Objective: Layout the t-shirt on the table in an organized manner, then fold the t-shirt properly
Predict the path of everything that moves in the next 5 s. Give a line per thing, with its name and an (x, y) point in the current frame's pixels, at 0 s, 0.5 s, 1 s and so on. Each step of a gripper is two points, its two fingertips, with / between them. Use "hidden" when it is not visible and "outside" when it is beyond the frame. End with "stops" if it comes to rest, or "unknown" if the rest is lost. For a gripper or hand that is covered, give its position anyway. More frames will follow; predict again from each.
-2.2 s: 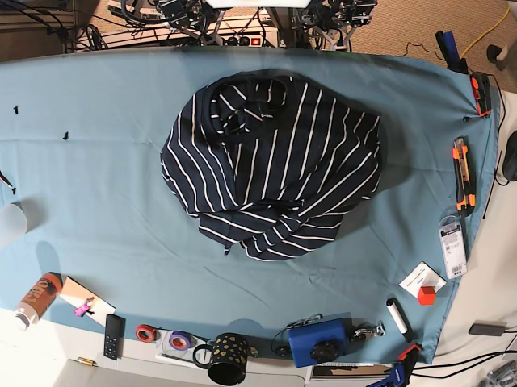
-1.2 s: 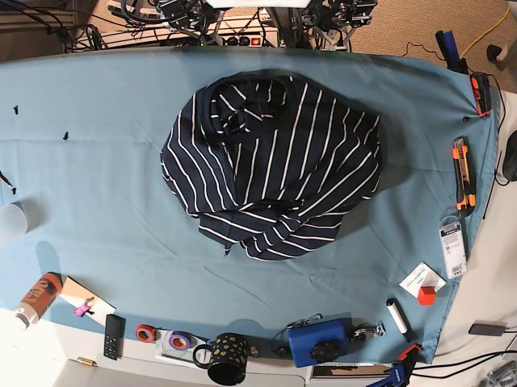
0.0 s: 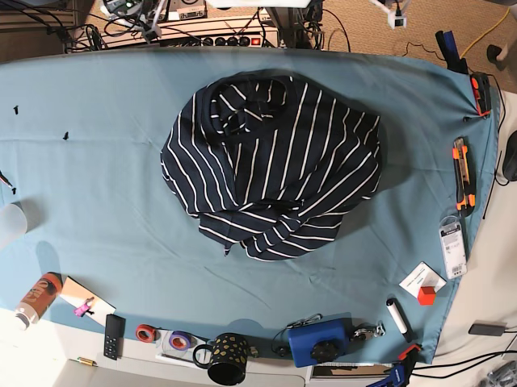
navy white-striped t-shirt: (271, 165) (271, 165) (271, 165) (271, 165) (271, 165) (271, 165) (271, 165) (276, 172) (266, 188) (255, 196) (252, 197)
robot's left gripper: (379, 2)/(379, 2) outside (404, 25)/(404, 25) (407, 82)/(406, 82) (414, 109)/(389, 102) (414, 109)/(389, 102) (414, 109)/(389, 102) (414, 109)/(389, 102) (415, 112)/(390, 106) (406, 111)/(381, 103) (387, 143)/(361, 131)
robot's right gripper: outside/(159, 0) outside (155, 22)/(155, 22) (147, 78)/(147, 79) (153, 107)/(135, 118) (206, 106)/(189, 120) (215, 104)/(198, 118) (214, 123)/(211, 125) (169, 220)/(167, 222) (110, 254)/(108, 255) (115, 270)/(97, 271)

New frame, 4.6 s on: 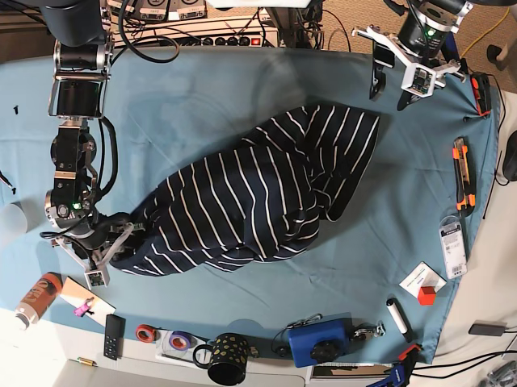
navy white-striped t-shirt: (254, 197) (252, 198) (252, 198) (251, 198) (252, 206) (253, 213) stops
robot's left gripper: (401, 110)/(376, 101) (373, 152)/(347, 139) (320, 189)/(297, 177) (288, 216)/(282, 213) (298, 353)/(297, 353) (312, 360)/(282, 349) (306, 340)/(275, 327) (325, 269)/(294, 258) (334, 233)/(304, 221) stops
robot's right gripper: (119, 247)/(109, 249) (97, 278)/(80, 277) (74, 215)/(60, 212) (72, 179)/(60, 177) (75, 172)/(62, 170) (99, 174)/(86, 176) (165, 178)/(151, 185) (176, 184)/(160, 188) (180, 190)/(164, 193) (189, 203)/(184, 204) (164, 201)/(164, 201)

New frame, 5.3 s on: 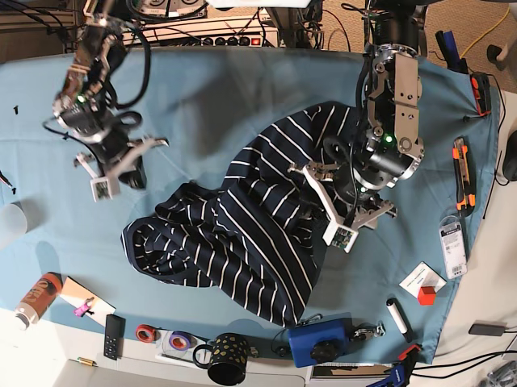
navy white-striped t-shirt: (254, 215) (254, 215) (254, 215) (254, 215) (254, 215) (254, 215) (247, 213) (215, 205) (194, 199) (189, 193) (184, 186)
robot's left gripper: (333, 230)/(303, 219) (332, 223)/(303, 212) (332, 223)/(303, 212) (332, 226)/(303, 214) (332, 226)/(302, 214) (332, 226)/(302, 214) (331, 224)/(302, 213) (327, 206)/(299, 195) (296, 189)/(271, 170) (321, 190)/(294, 174) (322, 209)/(298, 197)
robot's right gripper: (146, 181)/(146, 181) (136, 186)/(120, 188) (181, 190)/(167, 192) (184, 184)/(165, 188) (187, 193)/(164, 196) (198, 206)/(177, 205) (168, 200)/(167, 200) (34, 194)/(34, 194) (0, 160)/outside outside outside

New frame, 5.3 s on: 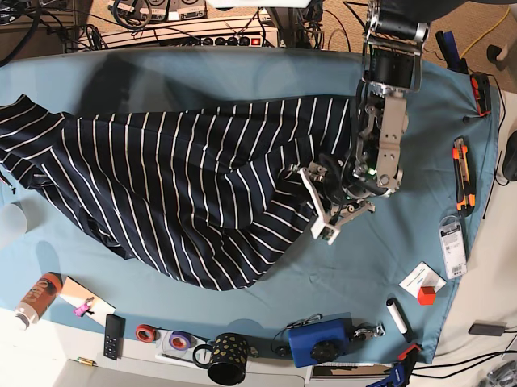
navy white-striped t-shirt: (181, 182) (176, 197) (164, 214) stops
robot's left gripper: (318, 211)/(300, 203) (315, 286)/(312, 285) (342, 334)/(310, 324) (313, 317)/(287, 303) (313, 208)/(290, 198) (313, 201)/(290, 192) (302, 205)/(290, 200) (307, 273)/(306, 272) (271, 321)/(270, 320) (291, 313)/(266, 300) (332, 269)/(311, 258)

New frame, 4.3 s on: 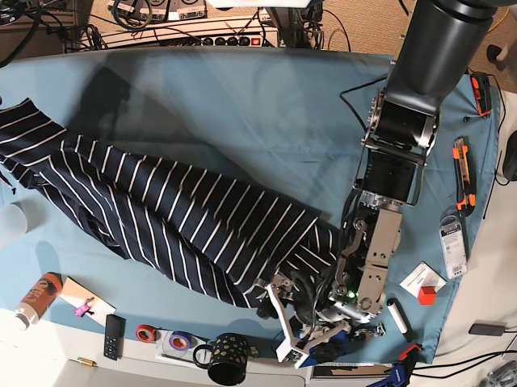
navy white-striped t-shirt: (166, 215) (166, 215) (166, 215) (166, 215) (166, 215) (166, 215) (165, 214) (166, 213) (172, 215) (186, 222) (200, 228)
robot's left gripper: (288, 329)/(262, 317) (314, 317)/(290, 304) (330, 227)/(309, 214) (317, 231)/(296, 219) (319, 231)/(300, 221) (302, 223)/(301, 222) (309, 237)/(292, 228) (318, 226)/(300, 217) (302, 219)/(301, 219) (299, 239)/(298, 239) (381, 239)/(380, 239)

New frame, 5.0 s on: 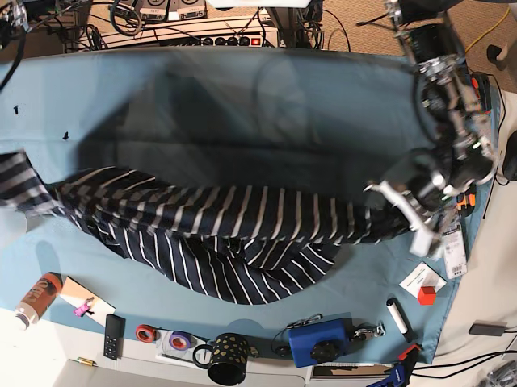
navy white-striped t-shirt: (200, 228) (202, 206) (203, 183) (211, 171) (221, 160) stops
robot's left gripper: (381, 239)/(380, 239) (368, 171)/(367, 170) (372, 119)/(371, 118) (411, 92)/(411, 92) (431, 95)/(414, 90) (423, 134)/(407, 126) (371, 143)/(352, 130) (375, 149)/(356, 137) (360, 139)/(342, 128) (353, 138)/(346, 134) (349, 140)/(348, 140)
robot's right gripper: outside (31, 189)/(30, 189) outside (4, 108)/(3, 108) stops

